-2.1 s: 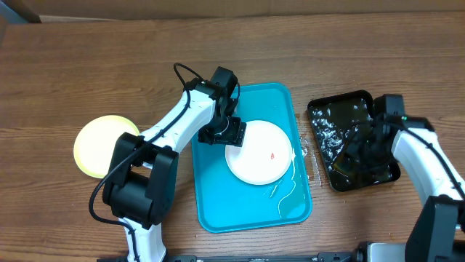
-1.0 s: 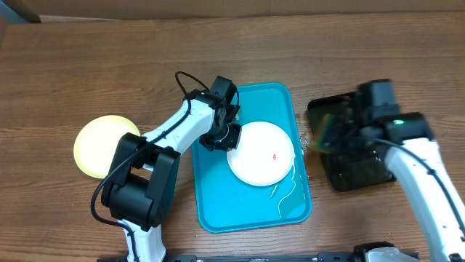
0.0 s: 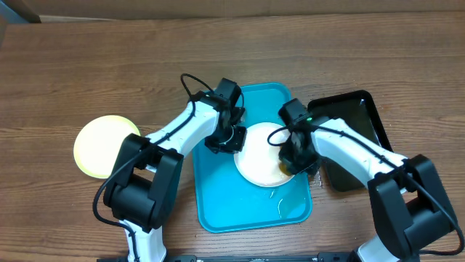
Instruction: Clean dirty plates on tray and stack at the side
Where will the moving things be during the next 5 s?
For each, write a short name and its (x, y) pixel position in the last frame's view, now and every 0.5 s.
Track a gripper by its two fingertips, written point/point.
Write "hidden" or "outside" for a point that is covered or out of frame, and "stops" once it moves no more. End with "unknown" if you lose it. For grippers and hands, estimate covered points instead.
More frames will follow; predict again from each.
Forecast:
white plate: (266, 154) (263, 154) (262, 155) (262, 155) (259, 156) (283, 132) (314, 103) (351, 74) (345, 77) (339, 81) (244, 91)
green and yellow sponge: (287, 163) (280, 159) (279, 158) (306, 144) (335, 143) (342, 149) (343, 154) (343, 154) hidden hidden hidden
robot's left gripper: (235, 150)/(236, 150) (234, 149)/(234, 149) (231, 149)/(231, 149) (231, 149)/(231, 149) (227, 150)/(228, 151) (227, 126)/(228, 126) (286, 89)/(286, 90) (323, 71)/(323, 71) (326, 64)/(326, 64) (323, 66)/(323, 66) (227, 79)/(228, 79)
robot's right gripper: (299, 170)/(299, 170) (293, 158)/(293, 158) (290, 166)/(290, 166) (314, 150)/(314, 150) (352, 140)/(352, 141) (340, 156)/(361, 166) (384, 139)/(399, 157) stops

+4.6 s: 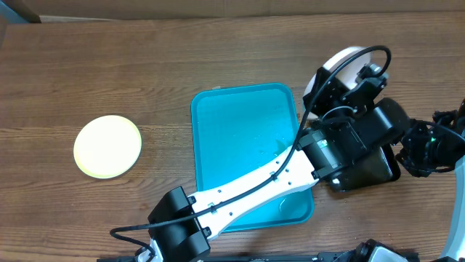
white plate: (338, 82) (221, 93) (125, 115) (94, 142) (107, 146) stops
robot's left gripper: (317, 72)/(317, 72) (189, 79)/(189, 79) (81, 131)/(81, 131) (67, 161)/(69, 159) (80, 131)/(90, 122) (132, 134)/(177, 144) (140, 135)/(184, 145) (146, 130)/(188, 138) (152, 126)/(192, 133) (157, 125)/(195, 130) (158, 125)/(196, 130)
robot's right gripper: (382, 140)/(396, 158) (381, 140)/(396, 158) (381, 140)/(396, 158) (383, 138)/(397, 155) (354, 134)/(379, 150) (310, 163)/(342, 152) (310, 162)/(343, 152) (332, 152)/(373, 133) (322, 160)/(359, 147) (320, 159)/(355, 145) (320, 159)/(355, 145)

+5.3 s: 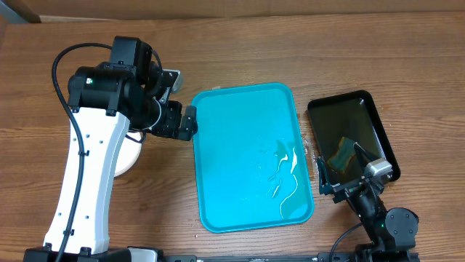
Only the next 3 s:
robot's left gripper: (158, 125)/(196, 130) (137, 123)/(178, 131) (143, 95)/(184, 103) (125, 123)/(171, 131) (138, 148)/(179, 155) (143, 151)/(181, 157) (143, 151)/(181, 157)

